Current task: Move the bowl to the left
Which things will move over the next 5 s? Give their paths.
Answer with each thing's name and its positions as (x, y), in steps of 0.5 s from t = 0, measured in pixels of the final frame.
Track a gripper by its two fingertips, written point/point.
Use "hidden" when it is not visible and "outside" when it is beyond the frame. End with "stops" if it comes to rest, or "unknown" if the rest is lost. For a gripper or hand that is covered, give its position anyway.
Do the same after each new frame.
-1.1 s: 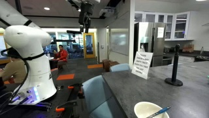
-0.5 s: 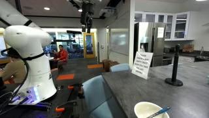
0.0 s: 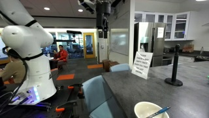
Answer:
cream bowl: (152, 115) (152, 115) (152, 115) (152, 115) (152, 115) (152, 115) (153, 114) (154, 109) (149, 88) (152, 89) (154, 92)
blue pen: (158, 113) (158, 113) (158, 113) (158, 113) (158, 113) (158, 113) (158, 111) (158, 105) (152, 85) (155, 84) (157, 87)
gripper: (103, 38)/(106, 39) (122, 63)/(121, 61) (137, 82)/(132, 77) (139, 98)/(132, 90) (143, 105)/(136, 96) (146, 109)/(141, 103) (148, 111)/(147, 109) (146, 103)/(145, 102) (142, 85)/(141, 85) (145, 86)/(144, 85) (147, 88)/(146, 88)

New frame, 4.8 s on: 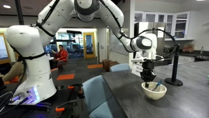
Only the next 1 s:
gripper: (147, 87)/(146, 87) (148, 90)/(147, 89) (151, 90)/(146, 87)

